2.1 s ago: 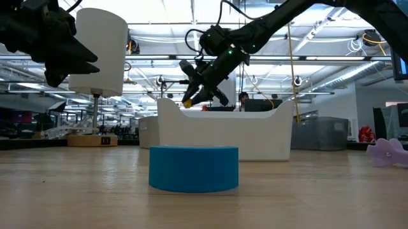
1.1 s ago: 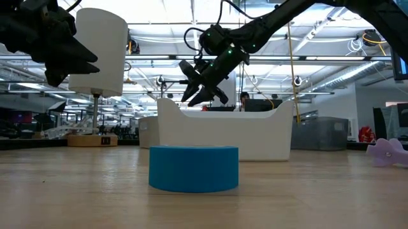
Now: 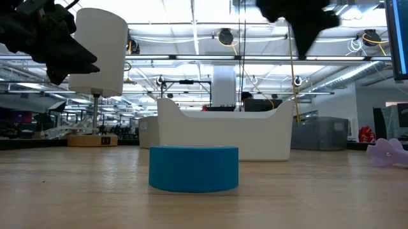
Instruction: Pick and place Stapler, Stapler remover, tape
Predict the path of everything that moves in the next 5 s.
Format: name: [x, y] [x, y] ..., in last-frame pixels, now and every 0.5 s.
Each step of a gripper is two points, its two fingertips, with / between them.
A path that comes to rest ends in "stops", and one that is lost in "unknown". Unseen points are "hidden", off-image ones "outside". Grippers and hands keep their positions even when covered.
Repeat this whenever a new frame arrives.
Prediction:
purple staple remover: [390, 153] [390, 153] [390, 153] [390, 153] [390, 153] [387, 154] [387, 154] [356, 124] [313, 101] [271, 88] [229, 75]
robot's right gripper: [303, 60]/[303, 60] [372, 52]/[377, 52] outside outside [367, 107]/[384, 112] [390, 162]/outside [401, 169]/outside [375, 143]/[378, 145] [286, 60]/[287, 63] [244, 42]/[245, 45] [225, 73]/[227, 75]

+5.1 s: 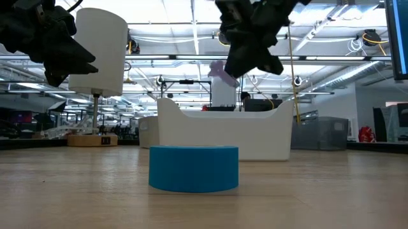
purple staple remover: [223, 74] [232, 100] [237, 115] hidden hidden hidden hidden hidden hidden hidden hidden
robot's right gripper: [226, 78]/[227, 80] [244, 116]/[246, 118] [240, 117]/[244, 119] [235, 82]/[240, 89] outside/[335, 12] outside outside outside outside outside outside

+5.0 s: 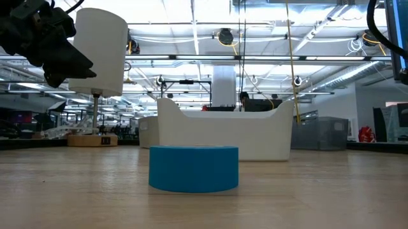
light blue staple remover: hidden hidden [245, 38] [240, 55] [234, 76] hidden hidden hidden hidden hidden hidden
robot's left gripper: [96, 76]/[94, 67] [96, 76]/[94, 67] [96, 76]/[94, 67] [97, 76]/[95, 68] [97, 76]/[96, 68] [97, 77]/[96, 69] [97, 77]/[96, 69] [97, 77]/[96, 69] [85, 74]/[81, 63] [53, 57]/[36, 41] [32, 35]/[6, 14]
robot's right gripper: outside outside [259, 39]/[260, 41] [251, 67]/[252, 69] [236, 81]/[237, 82] [242, 112]/[243, 114] [240, 112]/[242, 114] [227, 102]/[231, 108] [231, 53]/[234, 57] [283, 48]/[283, 48] [307, 55]/[307, 55]

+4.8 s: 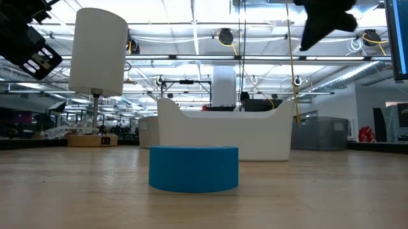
orange tape roll: hidden hidden hidden hidden hidden hidden hidden hidden [115, 17] [199, 1] hidden
robot's left gripper: [28, 46]/[2, 26] [67, 23]/[51, 5] [79, 52]/[72, 37] outside outside outside outside outside [113, 51]/[115, 45] [204, 10]/[205, 4] [208, 4]/outside
robot's right gripper: [302, 50]/[302, 50] [306, 58]/[306, 58] [317, 31]/[317, 31] [326, 19]/[326, 20] [327, 23]/[327, 23] [327, 23]/[327, 23] [327, 23]/[327, 23] [327, 23]/[327, 23] [322, 21]/[322, 21] [300, 32]/[300, 32] [280, 0]/[278, 9]

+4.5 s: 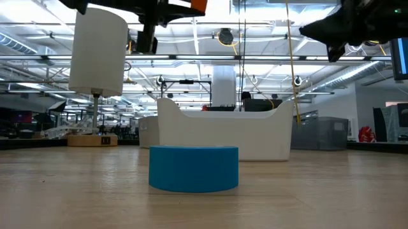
orange tape roll: [199, 1] hidden hidden hidden hidden hidden hidden [231, 30] [276, 96] hidden [295, 138]
robot's left gripper: [204, 10]/[205, 4] [208, 4]/outside outside outside outside outside [207, 8]/outside [192, 52]/[203, 18] [189, 62]/[200, 34] [187, 65]/[199, 38] [187, 66]/[198, 40]
robot's right gripper: [300, 32]/[300, 32] [280, 0]/[278, 9] outside outside outside outside outside [226, 33]/[226, 33] [274, 91]/[275, 90] [291, 121]/[291, 121] [295, 135]/[295, 133]

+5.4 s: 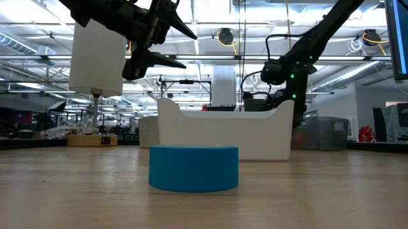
blue tape roll: [194, 169] [194, 169] [194, 169] [194, 169] [194, 169] [193, 169] [193, 169] [190, 168] [193, 170] [195, 170] [192, 151]
robot's left gripper: [186, 67]/[198, 40] [186, 66]/[198, 40] [183, 58]/[192, 27] [162, 33]/outside [170, 78]/[173, 49] [173, 99]/[176, 72] [178, 143]/[193, 121] [172, 142]/[193, 120] [170, 143]/[177, 134] [171, 144]/[180, 134] [164, 149]/[184, 130]
robot's right gripper: [291, 133]/[292, 131] [291, 128]/[292, 124] [297, 103]/[300, 101] [298, 40]/[296, 49] [303, 17]/[299, 28] stops

